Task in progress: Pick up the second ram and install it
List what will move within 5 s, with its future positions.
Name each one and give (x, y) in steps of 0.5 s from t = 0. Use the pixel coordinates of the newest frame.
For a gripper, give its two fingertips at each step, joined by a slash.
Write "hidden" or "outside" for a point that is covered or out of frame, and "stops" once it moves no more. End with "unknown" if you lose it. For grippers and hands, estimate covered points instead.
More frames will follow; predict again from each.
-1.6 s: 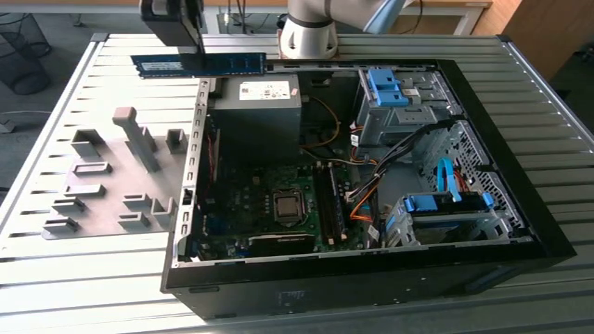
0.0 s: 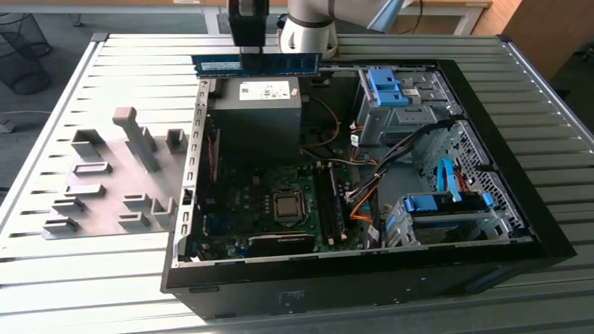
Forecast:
blue RAM stick: (256, 65) (275, 65) (294, 65) (312, 65) (313, 65) (314, 65) (314, 66) (314, 66) (314, 68) stops
gripper: (254, 75)/(254, 78) (271, 75)/(271, 78) (291, 75)/(291, 78) (307, 76)/(307, 78) stops

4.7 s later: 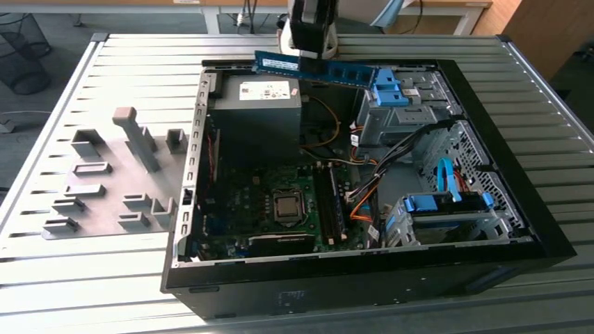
blue RAM stick: (315, 71) (315, 71) (315, 73) (316, 74) (316, 76) (316, 79) (316, 81) (316, 84) (317, 87) (317, 90) (317, 93)
gripper: (309, 79)/(308, 81) (309, 80)/(308, 82) (310, 81)/(309, 83) (310, 82)/(309, 84) (311, 83)/(309, 85) (311, 84)/(309, 86) (311, 85)/(309, 87) (312, 87)/(309, 88) stops

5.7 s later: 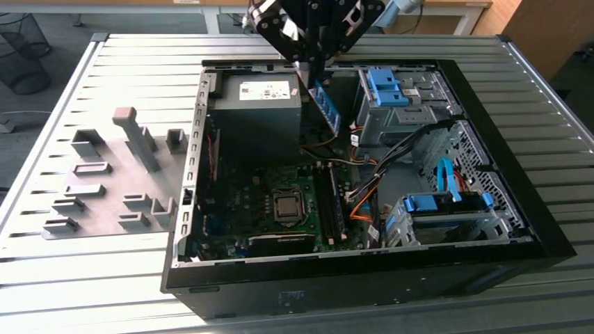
blue RAM stick: (317, 96) (317, 97) (317, 97) (318, 98) (320, 101) (323, 104) (325, 109) (328, 113) (330, 118) (332, 122) (333, 130)
gripper: (313, 92)/(310, 93) (313, 92)/(310, 93) (313, 92)/(310, 93) (315, 93)/(311, 93) (318, 95)/(314, 96) (323, 99)/(320, 100) (324, 104)/(321, 104) (328, 109)/(325, 109) (329, 114)/(326, 114) (331, 119)/(328, 119) (331, 124)/(328, 124)

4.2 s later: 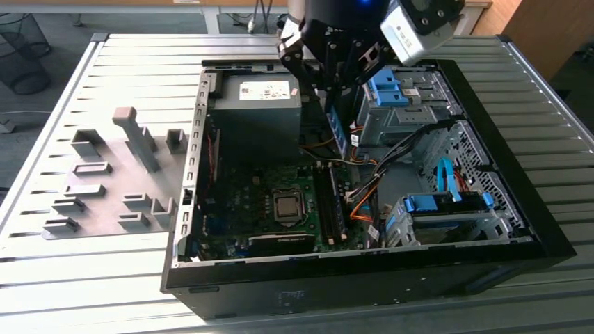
blue RAM stick: (331, 120) (333, 125) (333, 133) (334, 138) (335, 142) (335, 144) (335, 144) (335, 145) (334, 148) (334, 154) (333, 160)
gripper: (330, 116)/(327, 116) (331, 121)/(328, 121) (331, 126)/(328, 126) (332, 131)/(329, 132) (332, 137)/(329, 137) (332, 138)/(329, 138) (332, 138)/(329, 138) (332, 138)/(329, 139) (331, 141)/(328, 141) (331, 147)/(328, 147) (330, 152)/(327, 152)

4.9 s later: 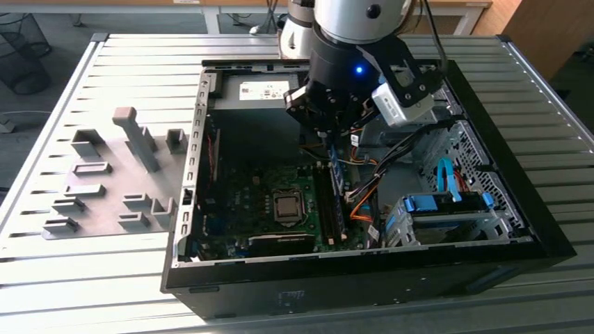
blue RAM stick: (333, 160) (333, 163) (333, 164) (333, 165) (333, 166) (332, 168) (332, 170) (332, 171) (332, 173) (332, 176) (333, 181)
gripper: (330, 151)/(327, 151) (330, 154)/(327, 154) (330, 154)/(327, 154) (330, 154)/(327, 154) (330, 154)/(327, 154) (330, 155)/(327, 155) (330, 155)/(327, 156) (330, 156)/(327, 156) (329, 159)/(327, 159) (329, 163)/(326, 163) (328, 166)/(326, 167)

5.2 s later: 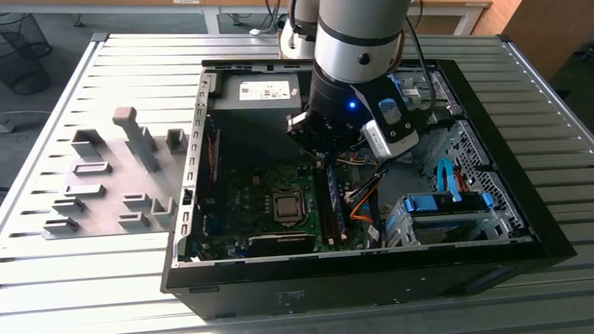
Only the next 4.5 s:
blue RAM stick: (333, 183) (333, 184) (334, 187) (334, 190) (334, 193) (334, 195) (334, 198) (334, 200) stops
gripper: (328, 168)/(326, 168) (329, 170)/(326, 171) (330, 172)/(327, 172) (329, 176)/(327, 176) (329, 179)/(326, 180) (329, 183)/(326, 183) (328, 186)/(326, 186) stops

